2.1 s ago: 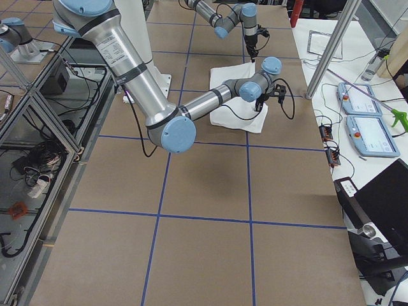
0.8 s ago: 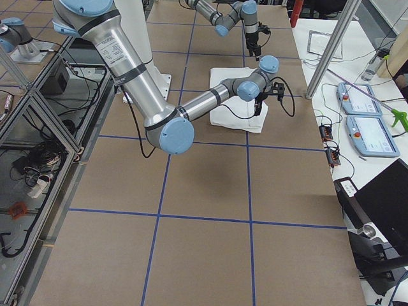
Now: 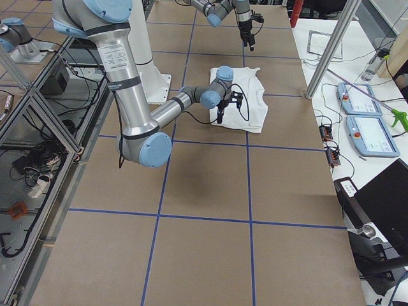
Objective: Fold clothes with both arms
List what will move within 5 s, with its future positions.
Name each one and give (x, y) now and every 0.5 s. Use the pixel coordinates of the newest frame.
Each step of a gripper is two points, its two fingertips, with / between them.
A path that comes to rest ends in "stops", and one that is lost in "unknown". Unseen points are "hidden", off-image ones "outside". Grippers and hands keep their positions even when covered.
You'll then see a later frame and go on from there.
white shirt: (238, 99) (238, 99) (238, 99) (236, 101) (226, 107) (216, 113) (206, 117) (198, 119) (190, 122) stops
robot's left gripper: (246, 47)/(252, 51) (246, 47)/(251, 52) (246, 47)/(251, 52) (247, 47)/(252, 51) (247, 47)/(252, 51) (247, 47)/(253, 51) (246, 47)/(251, 52) (243, 49)/(248, 53) (225, 60)/(229, 65) (196, 75)/(201, 81) (191, 80)/(196, 86)
robot's right gripper: (221, 111)/(220, 123) (218, 115)/(216, 128) (216, 119)/(214, 128) (215, 120)/(214, 125) (212, 123)/(212, 124) (192, 127)/(192, 127) (155, 125)/(155, 125) (142, 114)/(141, 120) (173, 97)/(169, 110) (202, 87)/(197, 101) (207, 86)/(202, 101)

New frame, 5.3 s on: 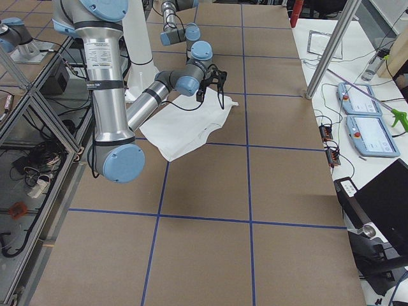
white shirt: (187, 122) (187, 122) (187, 122) (201, 112) (215, 102) (223, 100) (231, 98) (236, 96) stops
robot's left gripper: (193, 81)/(198, 87) (196, 84)/(199, 87) (200, 86)/(201, 87) (214, 79)/(214, 79) (236, 69)/(236, 69) (256, 73)/(257, 73) (267, 75)/(267, 76) (268, 71)/(271, 74) (258, 61)/(262, 65) (245, 53)/(249, 56) (238, 52)/(242, 55)
robot's right gripper: (207, 87)/(202, 101) (208, 89)/(202, 104) (208, 90)/(202, 104) (209, 92)/(204, 106) (213, 93)/(208, 108) (215, 93)/(210, 107) (216, 92)/(210, 106) (217, 92)/(212, 106) (217, 95)/(215, 108) (222, 94)/(222, 105) (228, 96)/(229, 105)

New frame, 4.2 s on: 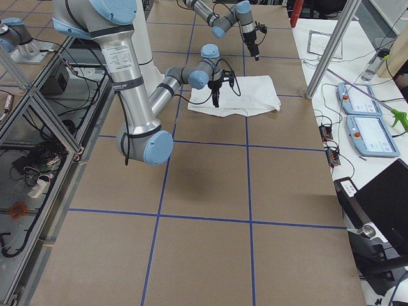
robot's left gripper: (253, 57)/(257, 61) (241, 51)/(245, 55) (238, 52)/(241, 56) (238, 53)/(241, 56) (237, 54)/(240, 57) (235, 55)/(239, 59) (233, 57)/(236, 61) (231, 59)/(235, 62) (231, 58)/(235, 62) (233, 56)/(237, 60) (234, 54)/(237, 56)
robot's right gripper: (218, 95)/(217, 107) (225, 95)/(225, 105) (228, 96)/(230, 105) (227, 99)/(229, 108) (226, 103)/(228, 111) (227, 105)/(229, 113) (229, 110)/(232, 118) (232, 117)/(237, 125) (232, 109)/(238, 118) (228, 106)/(233, 115) (219, 106)/(223, 116)

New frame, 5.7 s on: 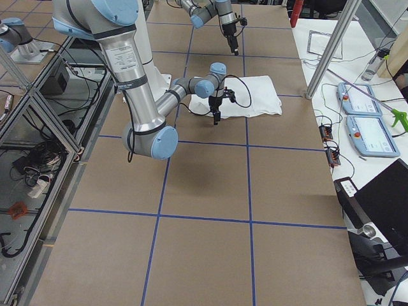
robot's left gripper: (234, 53)/(237, 56) (234, 53)/(237, 56) (224, 57)/(227, 60) (201, 66)/(206, 71) (190, 74)/(196, 79) (193, 77)/(198, 82) (194, 78)/(198, 83) (194, 79)/(198, 82) (198, 80)/(199, 81) (202, 77)/(202, 77) (202, 76)/(202, 76)
robot's right gripper: (212, 115)/(216, 124) (206, 117)/(209, 127) (206, 110)/(209, 121) (206, 101)/(210, 112) (206, 99)/(209, 110) (206, 97)/(209, 109) (206, 98)/(209, 110) (206, 98)/(209, 110) (206, 98)/(209, 109) (205, 97)/(207, 108) (199, 95)/(197, 106)

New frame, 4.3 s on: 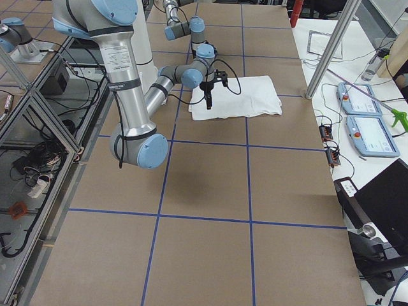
robot's right gripper: (206, 97)/(208, 109) (201, 95)/(200, 107) (198, 94)/(194, 105) (202, 97)/(194, 106) (199, 102)/(191, 110) (195, 103)/(187, 111) (195, 102)/(187, 110) (196, 102)/(188, 110) (196, 104)/(188, 112) stops

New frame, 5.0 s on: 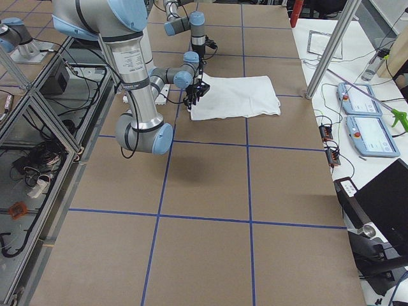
white shirt: (234, 97) (233, 97) (232, 96) (228, 96) (221, 95) (214, 94) (212, 94) (217, 94) (220, 94) (223, 94) (225, 95)
robot's left gripper: (200, 75)/(201, 75) (200, 75)/(201, 75) (200, 74)/(200, 74) (197, 71)/(197, 71) (185, 62)/(185, 62) (178, 58)/(178, 58) (195, 56)/(196, 56) (214, 56)/(214, 56) (225, 63)/(225, 63) (234, 66)/(235, 67) (239, 67)/(240, 68)
robot's right gripper: (194, 106)/(190, 110) (193, 105)/(192, 106) (193, 102)/(192, 103) (188, 94)/(187, 95) (179, 83)/(178, 84) (175, 78)/(174, 79) (190, 81)/(189, 83) (211, 81)/(211, 82) (225, 81)/(225, 82) (233, 85)/(232, 86) (236, 86)/(235, 87)

